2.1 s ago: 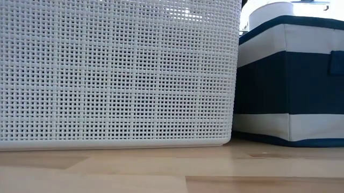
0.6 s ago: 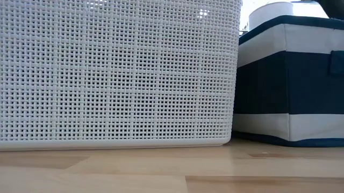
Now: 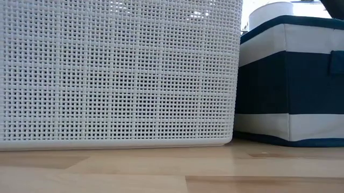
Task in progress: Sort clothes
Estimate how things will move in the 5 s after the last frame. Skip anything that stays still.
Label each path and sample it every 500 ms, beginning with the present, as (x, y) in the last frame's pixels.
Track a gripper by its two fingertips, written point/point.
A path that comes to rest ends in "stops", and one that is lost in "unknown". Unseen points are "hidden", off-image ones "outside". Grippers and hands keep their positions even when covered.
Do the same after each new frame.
navy and white striped fabric bin: (295, 83) (295, 83) (295, 83) (295, 83) (295, 83) (295, 83) (303, 80) (303, 80) (303, 80) (304, 73) (306, 62)
black robot gripper: outside outside (218, 40)/(234, 46) (215, 62)/(231, 67) (212, 72)/(226, 78) (216, 75)/(220, 77) (232, 45)/(236, 47) outside outside outside outside

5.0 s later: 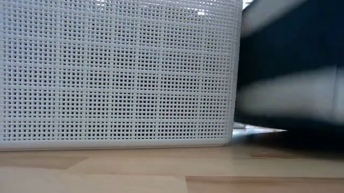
navy and white striped fabric bin: (306, 62) (308, 71) (308, 78) stops
black robot gripper: outside outside (231, 48)/(235, 50) outside outside (261, 17)/(271, 15) (269, 12)/(280, 11) (235, 34)/(249, 36) (221, 53)/(232, 56) (216, 70)/(221, 72) (228, 43)/(233, 45)

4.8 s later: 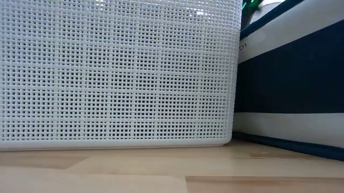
white garment: hidden (257, 10) hidden hidden hidden hidden hidden hidden hidden (249, 9) (259, 10)

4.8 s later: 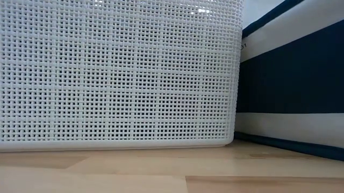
white garment: (257, 10) (261, 10) (265, 10) stops

